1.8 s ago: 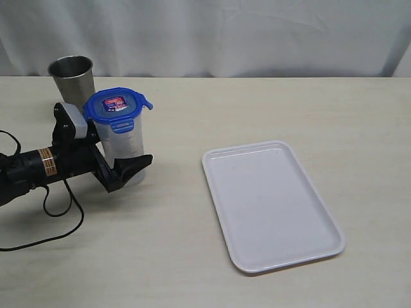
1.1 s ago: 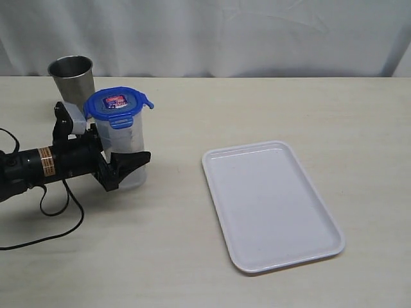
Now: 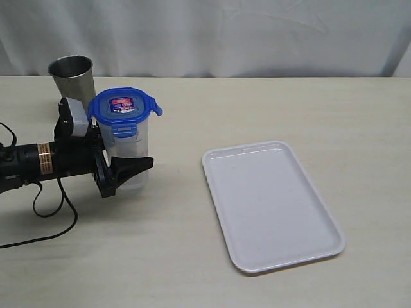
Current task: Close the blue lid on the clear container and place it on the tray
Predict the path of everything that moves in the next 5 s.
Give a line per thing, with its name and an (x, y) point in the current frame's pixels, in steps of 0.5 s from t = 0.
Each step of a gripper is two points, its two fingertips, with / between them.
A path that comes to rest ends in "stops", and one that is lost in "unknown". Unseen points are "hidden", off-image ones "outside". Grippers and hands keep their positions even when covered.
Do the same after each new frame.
clear container with blue lid: (125, 137) (126, 139) (126, 140) (127, 141) (127, 141) (126, 142) (121, 142) (118, 143) (121, 144) (124, 145) (125, 145)
robot's left gripper: (140, 134)/(154, 163) (141, 134)/(154, 164) (142, 136)/(154, 168) (142, 136)/(154, 168) (142, 136)/(154, 168) (142, 137)/(154, 169) (140, 137)/(152, 169) (135, 137)/(148, 168) (144, 139)/(155, 171) stops
robot's right gripper: outside outside (293, 57)/(320, 62) (180, 82)/(202, 86) (145, 100)/(168, 104) (141, 118)/(163, 121) (135, 119)/(151, 121) (124, 124)/(137, 129) (133, 127)/(154, 125) (139, 122)/(151, 98) (135, 156)/(135, 123)

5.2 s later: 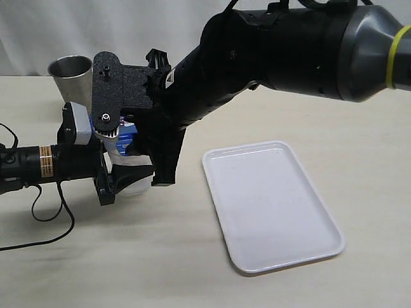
clear container with blue lid: (125, 145) (124, 145) (118, 142) (117, 141) (116, 141) (114, 140) (114, 140) (120, 142) (124, 144) stops
robot's left gripper: (144, 138)/(155, 171) (143, 140)/(154, 172) (138, 137)/(151, 167) (137, 136)/(151, 165) (135, 135)/(150, 163) (133, 133)/(149, 160) (134, 134)/(148, 163) (139, 137)/(152, 168) (142, 139)/(153, 170) (143, 141)/(153, 173) (145, 142)/(155, 174)
robot's right gripper: (130, 154)/(130, 121) (130, 160)/(130, 129) (125, 155)/(126, 125) (124, 152)/(125, 128) (125, 150)/(125, 129) (124, 147)/(124, 128) (124, 158)/(121, 131) (137, 164)/(135, 127) (146, 162)/(144, 124) (136, 174)/(133, 136) (140, 170)/(137, 135)

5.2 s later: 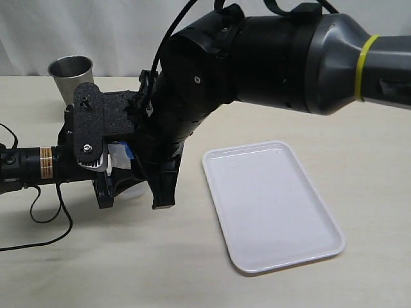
clear container with blue lid: (124, 147) (124, 147) (123, 146) (121, 143) (118, 141) (116, 139) (114, 137) (120, 138) (128, 140) (135, 142) (140, 141)
robot's left gripper: (145, 142)/(155, 174) (145, 141)/(155, 173) (144, 141)/(155, 173) (139, 137)/(152, 166) (138, 136)/(151, 165) (134, 133)/(149, 160) (130, 131)/(147, 156) (130, 130)/(146, 156) (130, 131)/(147, 157) (134, 132)/(148, 162) (142, 133)/(154, 167)
robot's right gripper: (140, 178)/(137, 142) (136, 158)/(137, 124) (135, 164)/(135, 131) (130, 152)/(129, 128) (130, 151)/(129, 131) (127, 147)/(126, 129) (121, 139)/(122, 123) (123, 138)/(124, 122) (153, 135)/(155, 121) (158, 149)/(164, 122) (130, 120)/(145, 90)

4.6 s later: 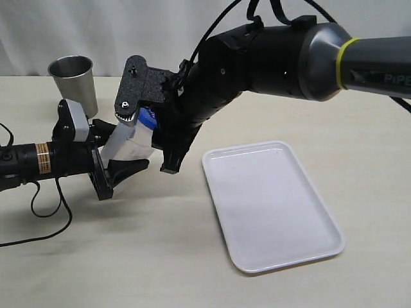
clear container with blue lid: (137, 142) (141, 141) (141, 139) (140, 139) (137, 137) (136, 136) (137, 150) (137, 168) (136, 180) (134, 184) (148, 171)
robot's left gripper: (137, 132)/(150, 164) (140, 134)/(153, 167) (138, 132)/(151, 165) (138, 132)/(151, 165) (136, 131)/(150, 162) (133, 130)/(148, 161) (142, 127)/(148, 168) (148, 140)/(149, 182) (146, 149)/(144, 193) (146, 152)/(141, 199) (143, 135)/(149, 179)
robot's right gripper: (157, 148)/(163, 119) (112, 103)/(134, 77) (126, 108)/(154, 98) (133, 121)/(159, 112) (130, 124)/(144, 116) (132, 129)/(145, 118) (162, 141)/(164, 110) (164, 163)/(161, 134) (160, 180)/(156, 162) (156, 194)/(152, 176) (150, 149)/(150, 131)

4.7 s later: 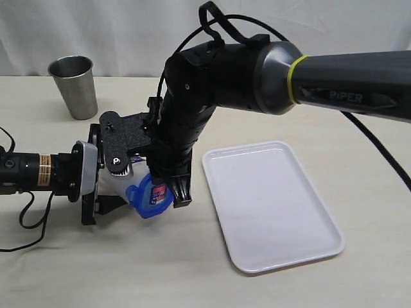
clear container with blue lid: (133, 185) (158, 161) (183, 138) (209, 114) (200, 115) (200, 114) (200, 106) (200, 106) (212, 116) (278, 151) (292, 140)
robot's left gripper: (146, 150)/(142, 196) (141, 128)/(152, 166) (144, 115)/(160, 149) (207, 91)/(207, 135) (211, 99)/(192, 137) (215, 102)/(194, 138) (218, 91)/(190, 120) (221, 96)/(184, 112) (224, 99)/(211, 138) (277, 141)/(274, 189) (298, 133)/(309, 175)
robot's right gripper: (155, 186)/(151, 168) (148, 123)/(153, 98) (213, 26)/(216, 23) outside (349, 31)/(353, 30) (350, 28)/(354, 26) stops

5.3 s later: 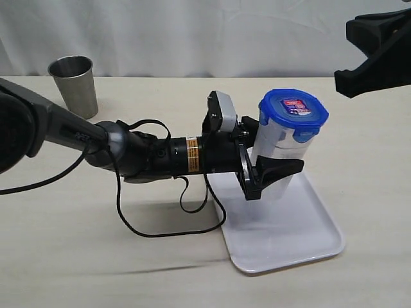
clear container with blue lid: (287, 142) (288, 143) (288, 147) (284, 160) (280, 156) (277, 156) stops
robot's left gripper: (290, 133)/(307, 166) (291, 130)/(308, 163) (288, 140)/(304, 172) (285, 149)/(301, 181) (282, 148)/(300, 178) (278, 152)/(296, 186) (261, 157)/(270, 197) (231, 135)/(232, 137) (183, 63)/(185, 64) (124, 21)/(126, 23) (14, 27)/(18, 29)
robot's right gripper: (350, 28)/(354, 26) (350, 28)/(354, 26) (348, 38)/(352, 36) (336, 89)/(339, 88) (295, 120)/(298, 119) (271, 124)/(273, 123) (271, 125)/(273, 124) (281, 99)/(283, 98) outside outside outside

